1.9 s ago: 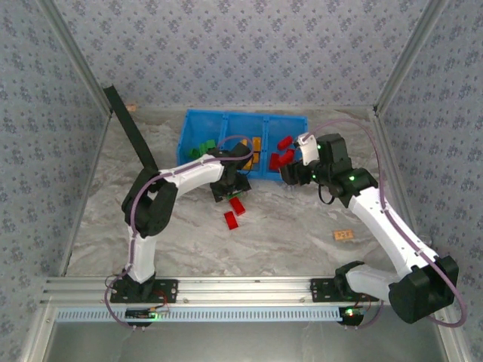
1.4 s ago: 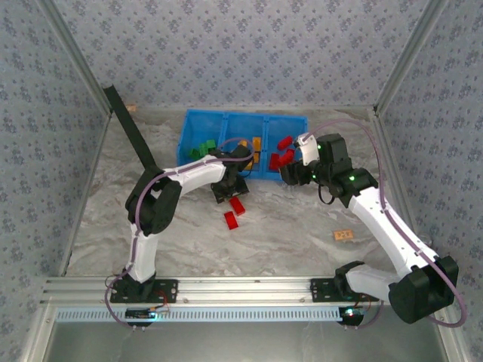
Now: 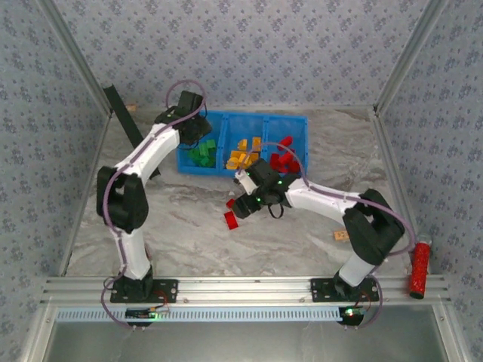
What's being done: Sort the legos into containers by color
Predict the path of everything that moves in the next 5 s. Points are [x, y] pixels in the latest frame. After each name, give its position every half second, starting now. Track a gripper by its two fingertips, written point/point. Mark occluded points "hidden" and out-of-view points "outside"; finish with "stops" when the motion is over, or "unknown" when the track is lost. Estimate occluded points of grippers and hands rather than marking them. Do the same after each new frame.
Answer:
red lego brick: [235, 207] [235, 207] [236, 208] [238, 207] [239, 205] hidden hidden hidden hidden [285, 152] [286, 152]
red lego brick: [231, 220] [231, 220] [231, 220] [231, 221] [230, 223] [230, 223] [230, 223] [230, 223] [230, 223] [230, 223] [239, 212]
robot's left gripper: [195, 136]/[204, 129] [200, 142]/[208, 133] [200, 145]/[211, 134] [200, 147]/[211, 135] [197, 143]/[209, 131] [202, 162]/[221, 158] [216, 217]/[235, 218] [221, 223]/[240, 223] [224, 227]/[241, 227] [224, 227]/[236, 227] [230, 225]/[238, 225]
robot's right gripper: [237, 209]/[251, 199] [234, 211]/[248, 199] [231, 210]/[244, 198] [230, 209]/[242, 199] [233, 206]/[240, 201] [252, 196]/[258, 193] [276, 155]/[283, 153] [276, 148]/[282, 145] [279, 148]/[290, 145] [284, 140]/[298, 136] [291, 147]/[307, 144]

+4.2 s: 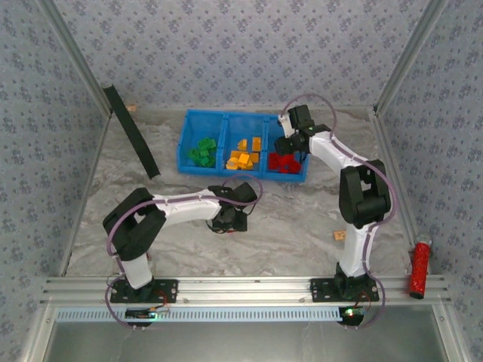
red lego brick: [230, 223] [230, 223] [245, 204] hidden hidden hidden hidden [284, 165] stops
robot's left gripper: [224, 227]/[240, 227] [225, 227]/[236, 227] [238, 212]/[246, 213] [268, 160]/[276, 161] [275, 141]/[282, 142] [278, 149]/[286, 150] [279, 151]/[289, 152] [281, 144]/[293, 145] [234, 115]/[252, 120] [128, 192]/[156, 188] [128, 189]/[155, 184]
robot's right gripper: [280, 148]/[292, 143] [287, 140]/[301, 136] [293, 163]/[310, 162] [296, 201]/[313, 203] [280, 225]/[298, 223] [284, 234]/[303, 233] [284, 234]/[304, 233] [285, 235]/[306, 233] [285, 211]/[313, 208] [296, 180]/[325, 176] [300, 176]/[328, 173]

